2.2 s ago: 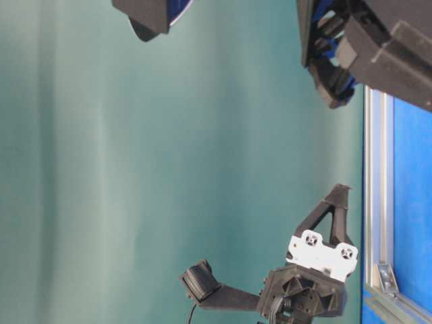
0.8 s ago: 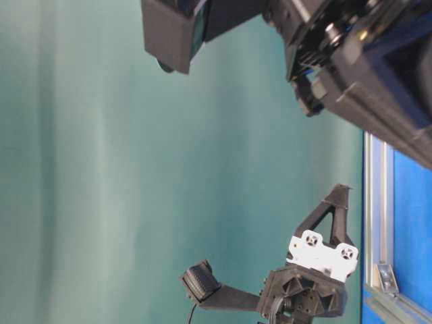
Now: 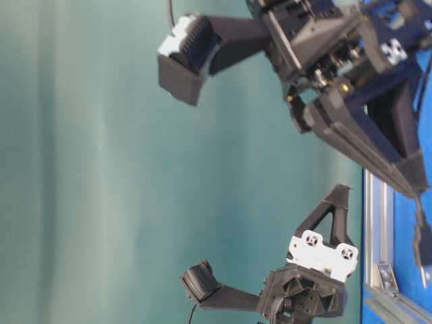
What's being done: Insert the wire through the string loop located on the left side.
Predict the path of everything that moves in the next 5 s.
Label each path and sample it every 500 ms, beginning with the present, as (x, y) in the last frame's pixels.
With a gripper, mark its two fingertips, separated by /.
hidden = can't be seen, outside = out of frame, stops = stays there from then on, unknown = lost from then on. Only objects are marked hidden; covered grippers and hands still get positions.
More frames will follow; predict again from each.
black wire with USB plug: (421, 217) (428, 254) (426, 270) (426, 273) (426, 273) (426, 275) (428, 284) hidden hidden hidden hidden
left gripper: (348, 187)/(340, 184) (348, 187)/(340, 184) (348, 187)/(340, 184) (348, 187)/(340, 184) (348, 187)/(340, 184) (348, 187)/(340, 184) (348, 187)/(340, 184) (349, 188)/(340, 185) (351, 190)/(342, 187) (347, 207)/(338, 204) (338, 264)/(329, 261)
right gripper: (421, 190)/(413, 196) (429, 226)/(422, 232) (427, 244)/(419, 249) (427, 246)/(419, 252) (427, 246)/(419, 252) (428, 248)/(420, 253) (430, 254)/(422, 259) outside outside outside outside

